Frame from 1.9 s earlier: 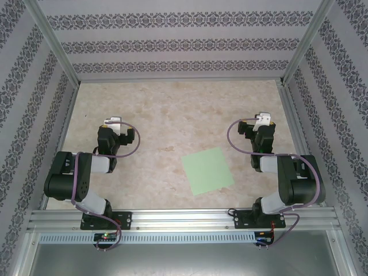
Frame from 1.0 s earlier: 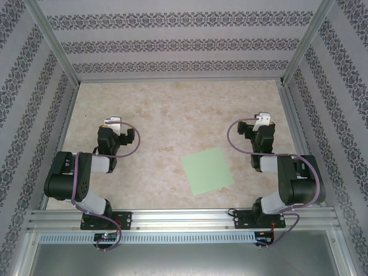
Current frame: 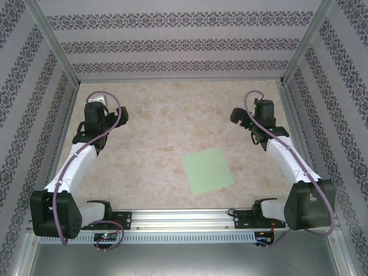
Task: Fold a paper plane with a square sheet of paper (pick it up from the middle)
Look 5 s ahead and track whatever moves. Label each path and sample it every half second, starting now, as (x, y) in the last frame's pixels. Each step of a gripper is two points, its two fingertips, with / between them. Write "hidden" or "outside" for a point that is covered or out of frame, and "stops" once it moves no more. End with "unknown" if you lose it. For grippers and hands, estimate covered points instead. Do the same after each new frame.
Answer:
light green square paper: (208, 171) (208, 171) (208, 171) (199, 148) (197, 141) (197, 141) (197, 141) (196, 141) (194, 141) (180, 142) (172, 141)
robot's left gripper: (102, 117)/(122, 111) (107, 125)/(127, 119) (109, 126)/(128, 121) (109, 127)/(128, 122) (110, 128)/(129, 122) (110, 130)/(129, 124) (111, 130)/(130, 124) (111, 130)/(130, 124) (112, 130)/(130, 124) (130, 133)/(144, 128) (151, 138)/(164, 135)
robot's right gripper: (235, 113)/(254, 121) (198, 152)/(218, 153) (194, 162)/(213, 161) (187, 140)/(205, 141) (185, 129)/(204, 128) (187, 137)/(206, 134) (187, 140)/(205, 136) (187, 140)/(203, 138) (189, 139)/(200, 137) (172, 139)/(174, 140) (174, 138)/(177, 140)

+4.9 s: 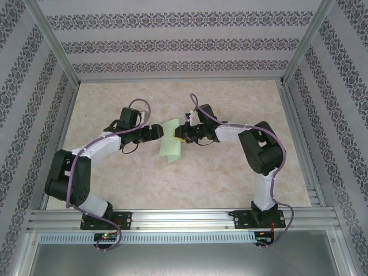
light green square paper: (171, 140) (178, 144) (179, 144) (179, 144) (180, 144) (181, 145) (182, 145) (181, 146) stops
robot's left gripper: (148, 137)/(162, 133) (157, 143)/(169, 140) (166, 148)/(173, 144) (172, 145)/(174, 144) (183, 141)/(183, 141) (190, 144)/(190, 144) (176, 148)/(177, 148) (174, 151)/(174, 151) (174, 151)/(174, 151) (167, 148)/(172, 146) (164, 146)/(168, 144)
robot's right gripper: (172, 137)/(175, 139) (179, 143)/(188, 145) (181, 143)/(190, 145) (181, 143)/(190, 145) (193, 135)/(202, 138) (201, 137)/(211, 141) (185, 144)/(196, 147) (181, 145)/(190, 147) stops

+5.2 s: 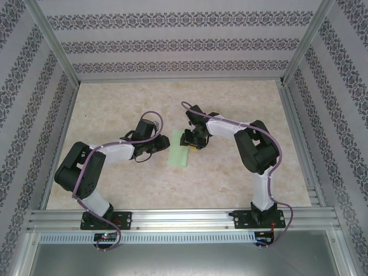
robot's left gripper: (164, 145)/(168, 143) (165, 144)/(169, 143) (169, 148)/(171, 148) (173, 147)/(174, 146) stops
robot's right gripper: (183, 147)/(190, 149) (183, 147)/(191, 149) (183, 148)/(191, 150) (183, 148)/(191, 150) (183, 147)/(191, 149) (186, 142)/(191, 144) (178, 148)/(179, 148) (181, 153)/(181, 153) (188, 154)/(188, 154) (183, 142)/(183, 142) (185, 148)/(185, 148)

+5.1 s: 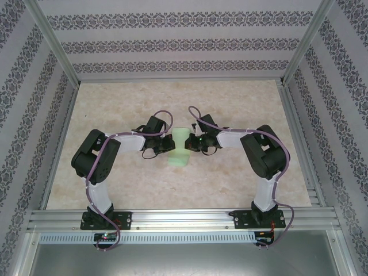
robot's right gripper: (186, 148)/(186, 148) (182, 135)/(182, 135) (184, 139)/(184, 139) (193, 130)/(193, 130) (184, 131)/(184, 131) (195, 127)/(195, 127) (184, 149)/(184, 149) (183, 156)/(183, 156) (184, 158)/(184, 158) (185, 161)/(185, 161) (184, 164)/(184, 164)

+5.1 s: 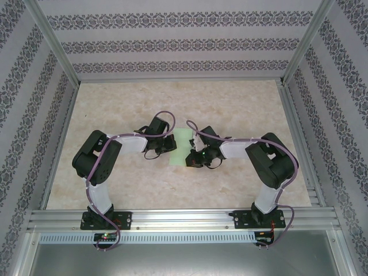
light green square paper: (182, 147) (182, 147) (182, 148) (187, 147) (190, 145) stops
robot's left gripper: (174, 149)/(174, 149) (175, 148)/(175, 148) (176, 152)/(178, 151) (184, 154)/(185, 154) (190, 161)/(191, 161) (184, 161)/(185, 161) (181, 159)/(182, 159) (188, 159)/(188, 158) (190, 158)/(191, 158) stops
robot's right gripper: (186, 166)/(186, 166) (186, 146)/(186, 146) (186, 136)/(186, 136) (202, 140)/(202, 140) (198, 137)/(198, 137) (199, 141)/(199, 141) (201, 148)/(201, 148) (194, 147)/(194, 147) stops

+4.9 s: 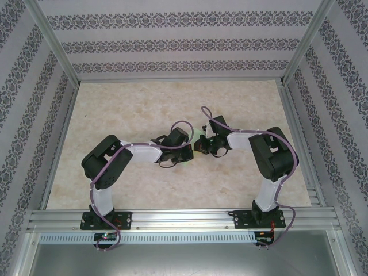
robot's left gripper: (191, 157)/(191, 157) (190, 157)/(190, 157) (190, 157)/(190, 157) (190, 157)/(190, 157) (190, 157)/(190, 157) (190, 157)/(190, 157) (191, 157)/(191, 157) (197, 152)/(197, 152) (198, 153)/(198, 153) (193, 158)/(193, 158) (189, 163)/(189, 163)
robot's right gripper: (194, 150)/(194, 150) (199, 146)/(199, 146) (203, 140)/(203, 140) (206, 135)/(206, 135) (209, 131)/(209, 131) (212, 130)/(212, 130) (200, 141)/(200, 141) stops

